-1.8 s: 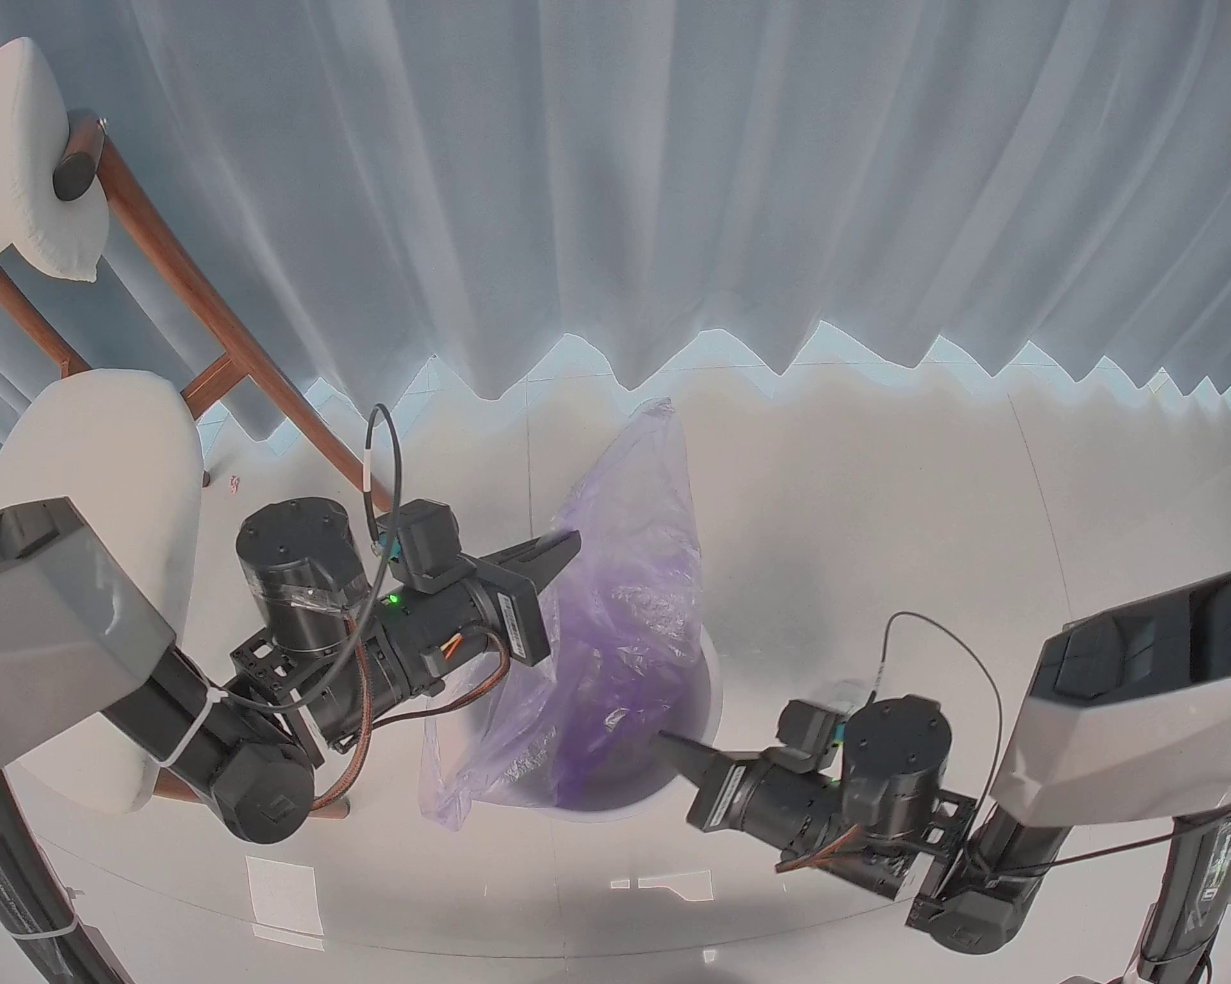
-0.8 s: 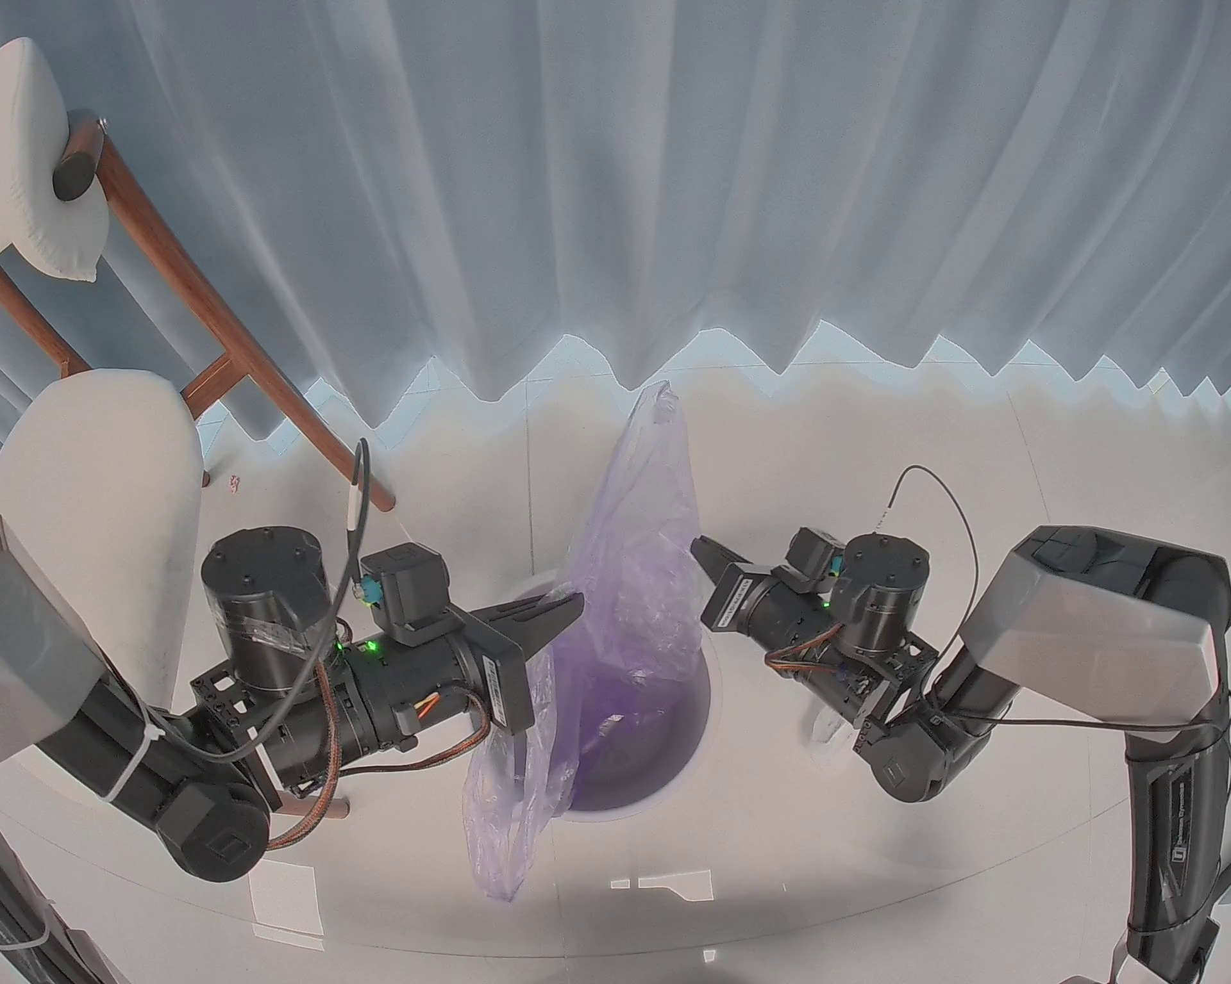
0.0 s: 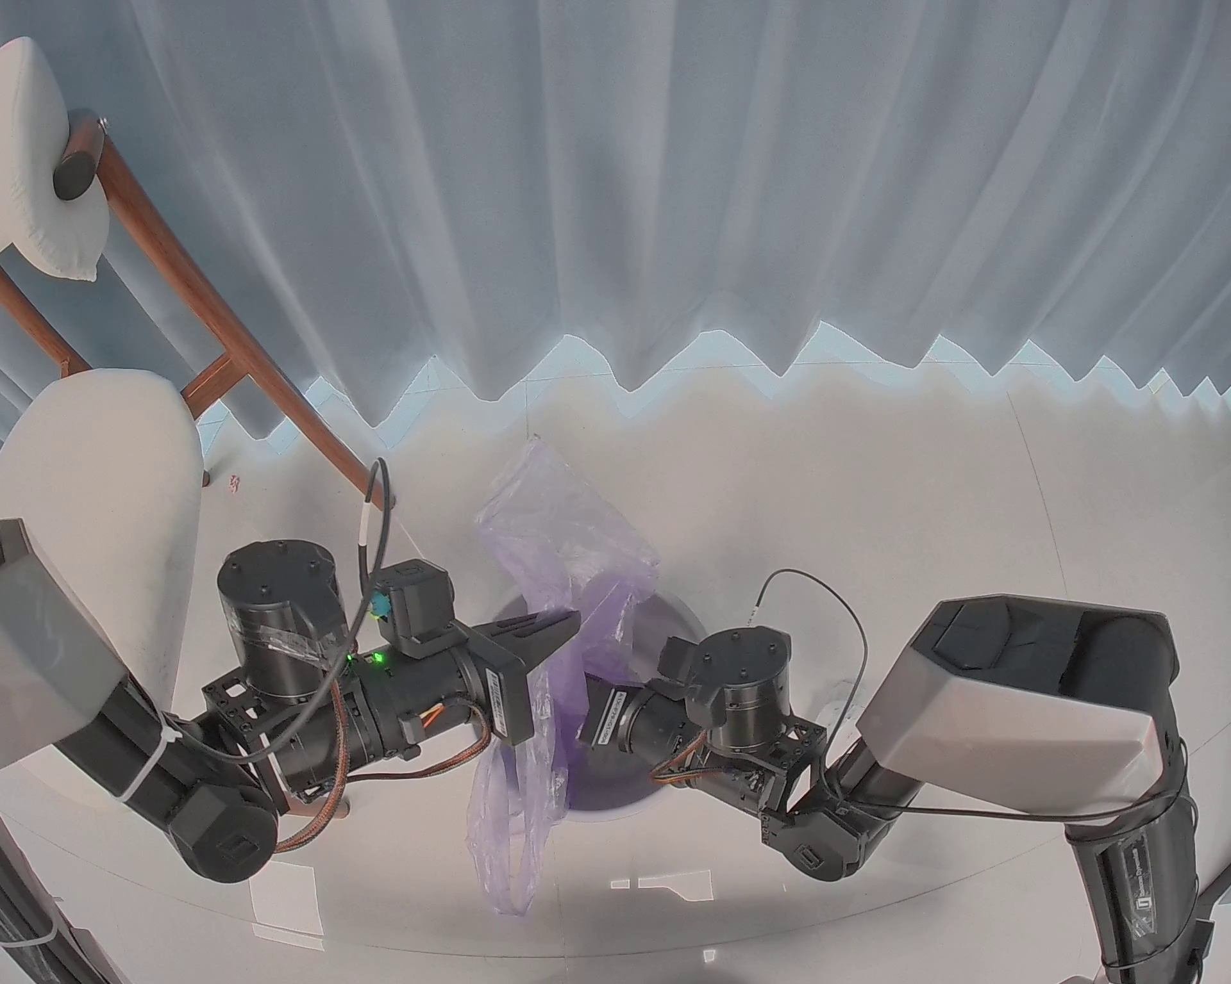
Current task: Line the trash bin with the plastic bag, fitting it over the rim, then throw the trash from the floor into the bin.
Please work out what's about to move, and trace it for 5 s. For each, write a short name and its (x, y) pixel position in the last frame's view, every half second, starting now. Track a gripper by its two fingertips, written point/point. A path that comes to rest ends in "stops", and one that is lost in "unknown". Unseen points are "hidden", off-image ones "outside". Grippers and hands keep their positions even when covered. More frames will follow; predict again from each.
purple plastic bag: (558, 655) (564, 662) (578, 668) (599, 682) (619, 697) (627, 700) (626, 698) (624, 698) (629, 694) (635, 692) (642, 698)
robot's left gripper: (571, 618)/(576, 620) (587, 648)/(592, 651) (637, 693)/(641, 697) (635, 742)/(638, 748) (633, 808)/(635, 814) (623, 804)/(625, 811) (610, 795)/(612, 801) (617, 796)/(619, 802) (612, 790)/(615, 796) (621, 775)/(623, 782) (618, 776)/(621, 783)
robot's right gripper: (570, 681)/(574, 681) (630, 634)/(634, 636) (746, 633)/(750, 634) (749, 680)/(754, 680) (686, 670)/(752, 666) (644, 672)/(738, 666) (653, 628)/(749, 621) (614, 604)/(717, 597) (650, 601)/(750, 597) (697, 602)/(793, 598) (728, 607)/(748, 607)

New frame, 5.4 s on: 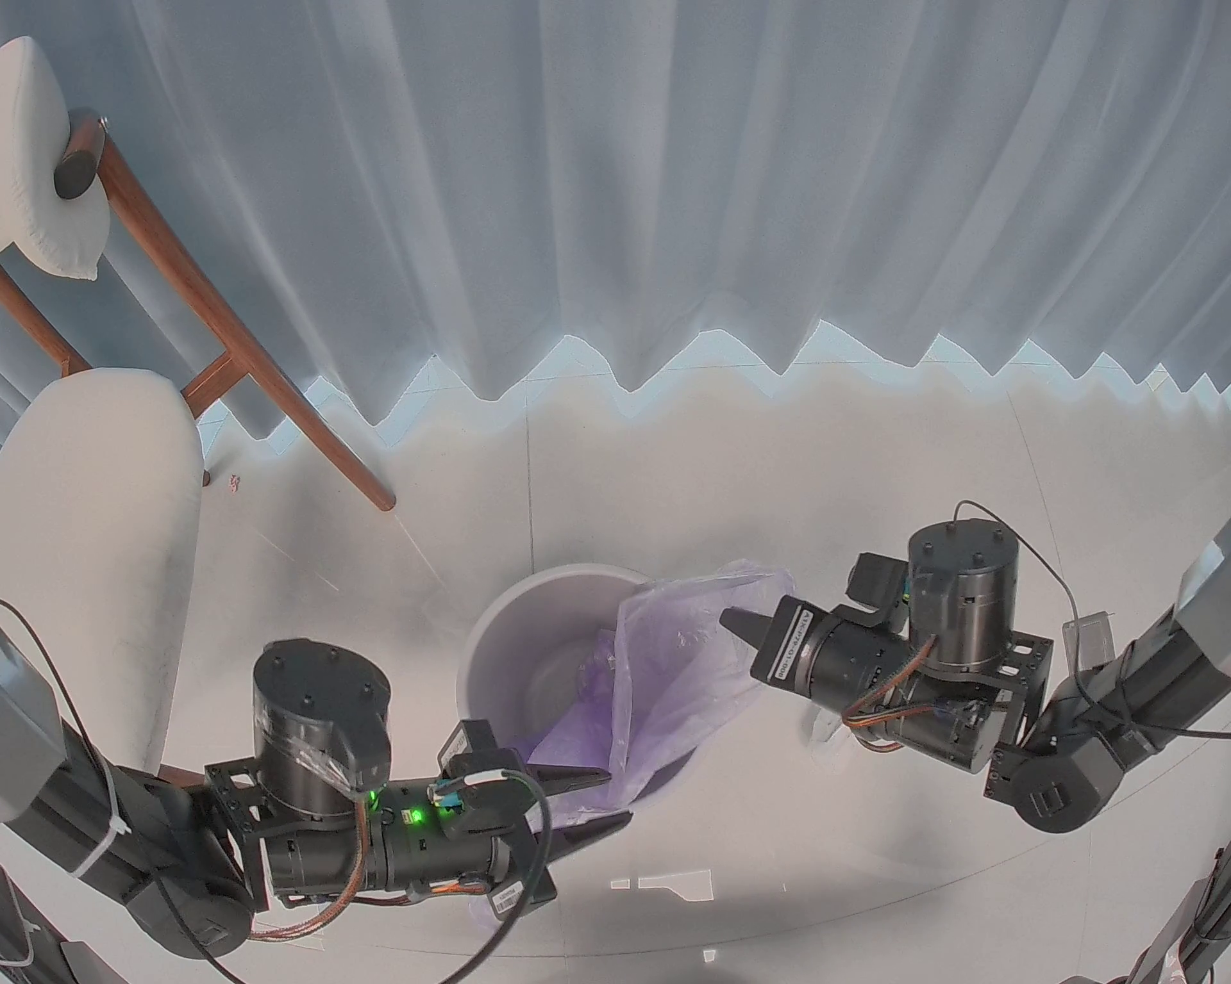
purple plastic bag: (650, 709) (665, 725) (662, 720) (659, 715) (656, 711) (660, 709) (661, 708) (657, 696) (654, 674) (650, 646) (642, 608)
robot's left gripper: (610, 780)/(626, 814) (552, 660)/(668, 746) (473, 714)/(570, 803) (473, 770)/(551, 873) (465, 784)/(538, 880) (465, 786)/(538, 870) (491, 786)/(549, 847) (501, 704)/(505, 707) (479, 628)/(483, 630) (485, 603)/(489, 604) (479, 571)/(483, 571)
robot's right gripper: (730, 620)/(734, 622) (766, 634)/(770, 635) (764, 618)/(768, 620) (776, 617)/(779, 618) (781, 603)/(784, 604) (775, 609)/(778, 610) (773, 603)/(777, 605) (775, 607)/(779, 609) (770, 598)/(773, 599) (783, 576)/(786, 578) (807, 527)/(809, 530)

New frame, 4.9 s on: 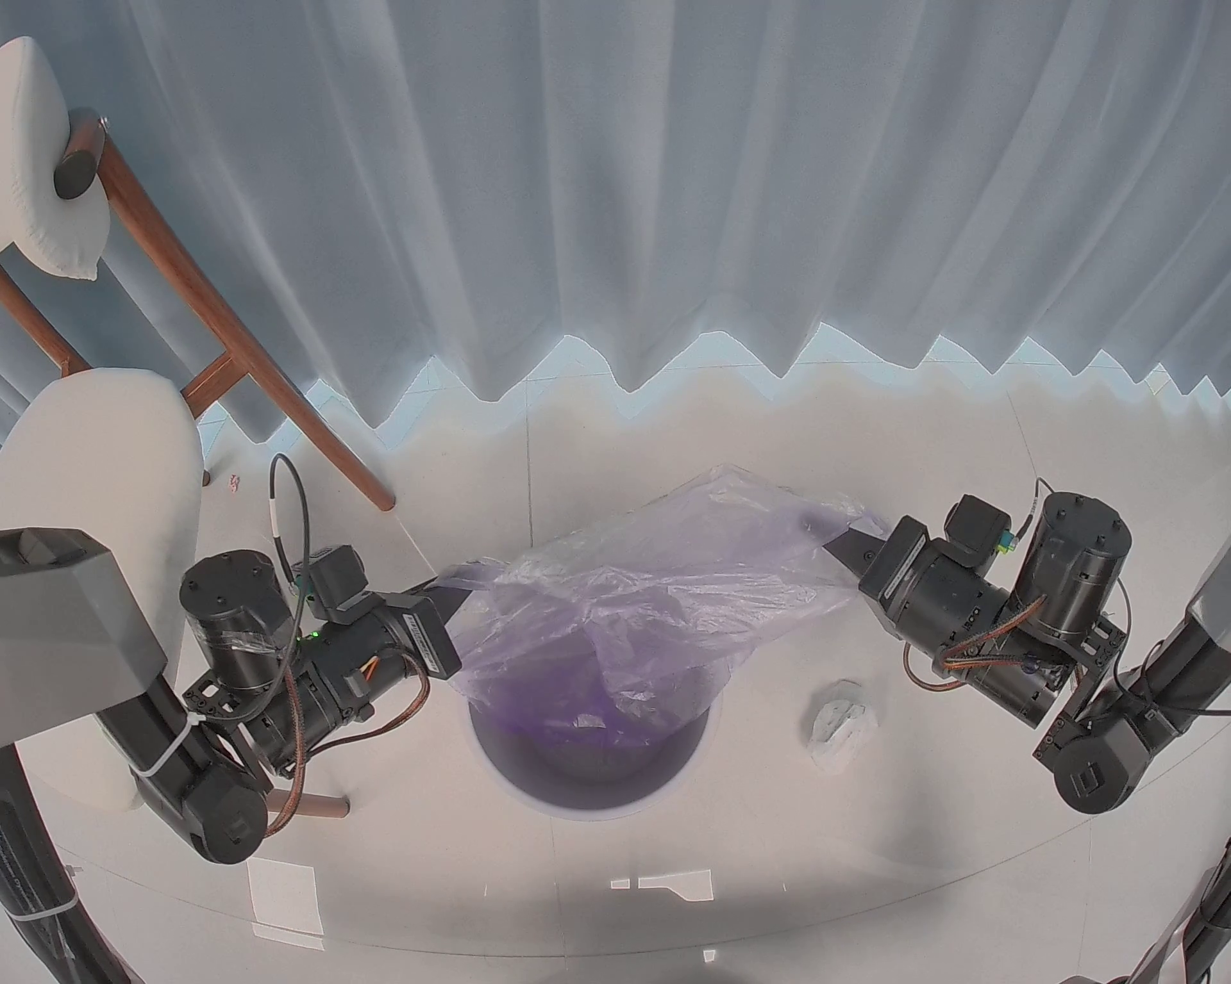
purple plastic bag: (642, 607) (639, 609) (607, 563) (599, 563) (598, 581) (598, 601) (596, 618) (592, 637) stops
robot's left gripper: (474, 571)/(478, 571) (502, 553)/(506, 553) (445, 491)/(449, 491) (459, 523)/(463, 522) (464, 549)/(467, 548) (457, 569)/(460, 568) (456, 590)/(459, 589) (436, 607)/(439, 606) (434, 612)/(438, 611) (436, 605)/(440, 603) (439, 596)/(442, 595)
robot's right gripper: (808, 527)/(810, 530) (779, 530)/(781, 533) (754, 486)/(757, 489) (774, 471)/(777, 474) (781, 498)/(784, 501) (769, 533)/(772, 535) (767, 568)/(770, 570) (776, 607)/(779, 609) (782, 609)/(785, 611) (777, 592)/(804, 610) (745, 557)/(789, 619)

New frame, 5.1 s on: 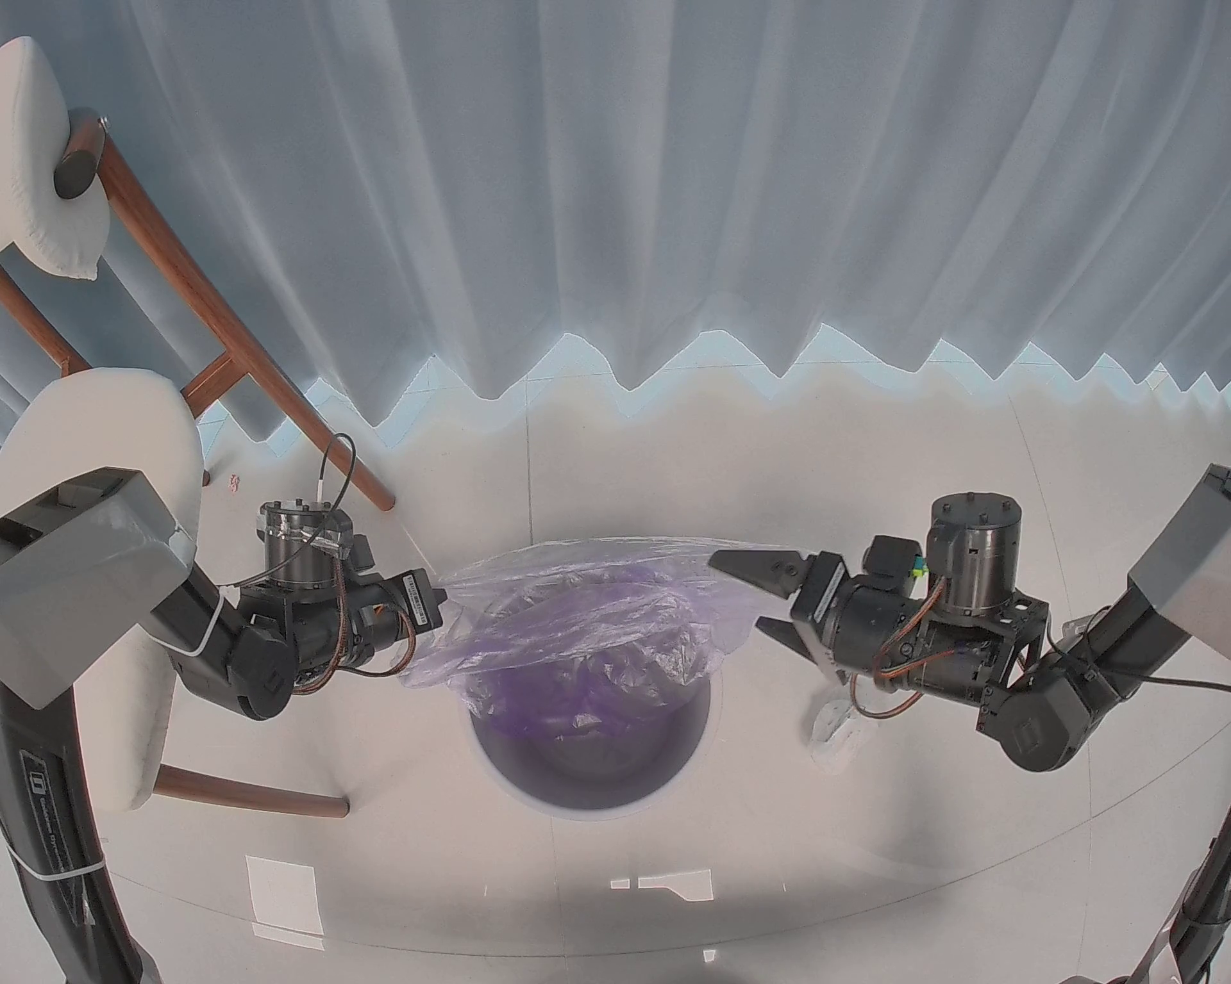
purple plastic bag: (592, 630) (600, 630) (600, 630) (608, 629) (600, 646) (589, 669) (581, 690) (586, 700) (591, 709) (594, 715) (599, 716)
robot's left gripper: (440, 597)/(444, 595) (442, 597)/(445, 595) (444, 597)/(447, 596) (439, 596)/(443, 594) (435, 606)/(439, 605) (430, 626)/(434, 625) (434, 635)/(437, 634) (439, 656)/(443, 655) (441, 658)/(444, 657) (442, 659)/(446, 658) (414, 653)/(467, 644)
robot's right gripper: (718, 567)/(764, 628) (650, 588)/(703, 644) (639, 547)/(679, 622) (637, 623)/(639, 627) (632, 751)/(635, 754) (619, 815)/(623, 816) (625, 881)/(630, 881) (650, 894)/(655, 894) (598, 882)/(686, 867) (645, 801)/(738, 773) (684, 722)/(780, 701)

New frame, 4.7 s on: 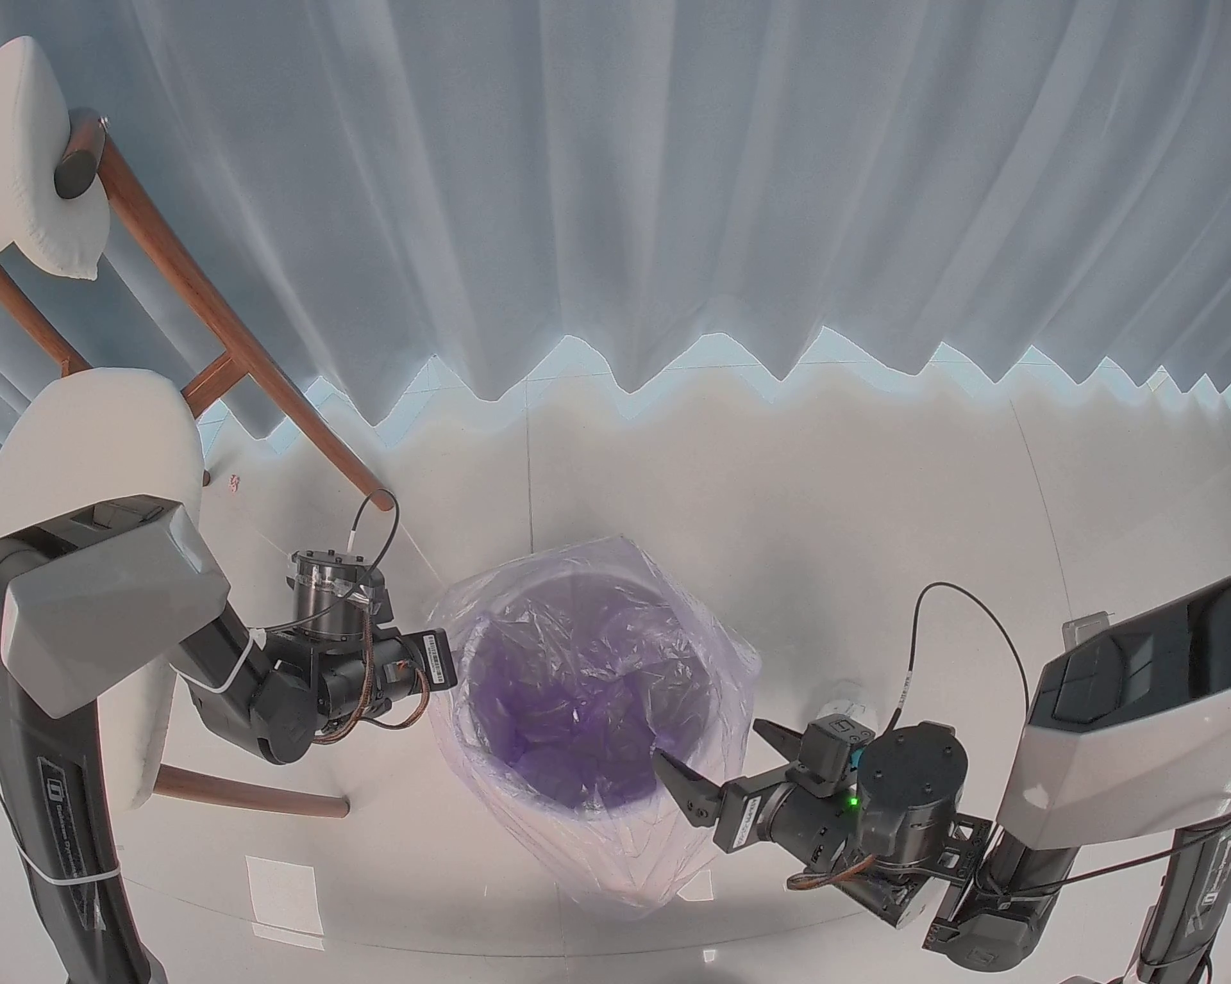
purple plastic bag: (594, 717) (602, 715) (596, 707) (607, 683) (606, 683) (600, 688) (597, 690) (592, 687) (591, 677) (594, 644) (598, 610)
robot's left gripper: (443, 651)/(447, 651) (397, 645)/(476, 631) (370, 597)/(450, 578) (391, 599)/(470, 583) (396, 617)/(474, 604) (397, 622)/(475, 609) (396, 625)/(473, 611) (401, 578)/(479, 562) (391, 535)/(473, 517) (419, 522)/(498, 501) (433, 501)/(513, 480)
robot's right gripper: (663, 757)/(759, 732) (700, 707)/(794, 689) (751, 653)/(756, 652) (773, 590)/(777, 590) (766, 613)/(770, 613) (750, 642)/(754, 642) (741, 654)/(745, 655) (744, 639)/(747, 640) (714, 623)/(763, 640) (727, 607)/(779, 641) (691, 631)/(747, 668)

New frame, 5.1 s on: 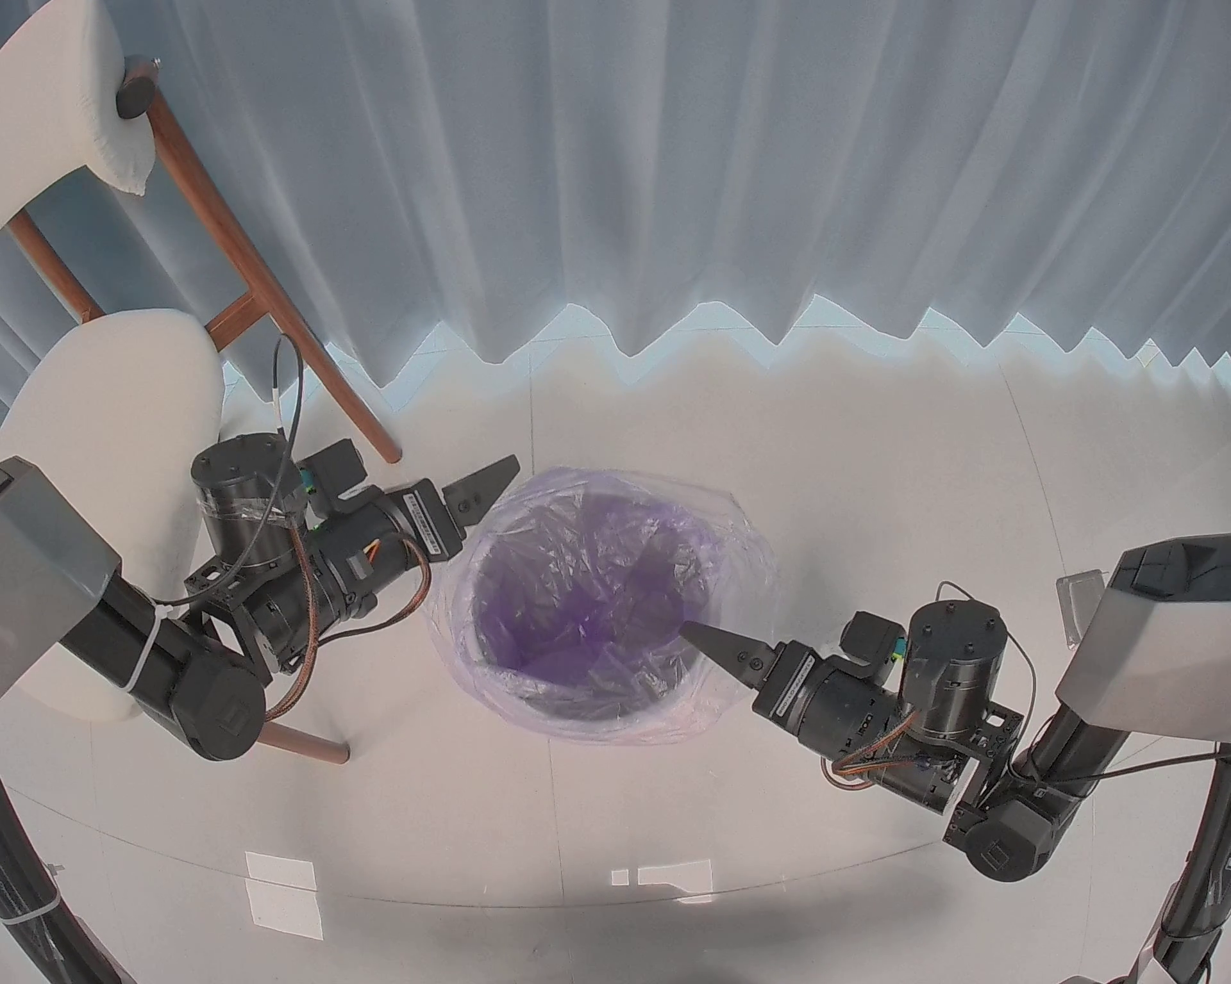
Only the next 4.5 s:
purple plastic bag: (598, 603) (598, 589) (598, 575) stops
robot's left gripper: (432, 485)/(513, 463) (415, 308)/(484, 254) (425, 353)/(492, 306) (406, 367)/(476, 332) (407, 370)/(479, 338) (413, 380)/(486, 348) (418, 385)/(492, 355) (417, 391)/(490, 361) (405, 460)/(480, 433) (399, 541)/(470, 515)
robot's right gripper: (688, 636)/(744, 676) (660, 660)/(722, 705) (660, 676)/(726, 707) (661, 649)/(717, 673) (689, 651)/(693, 653) (691, 705)/(695, 706) (699, 683)/(703, 683) (681, 694)/(745, 710) (760, 643)/(807, 660) (823, 640)/(887, 620)

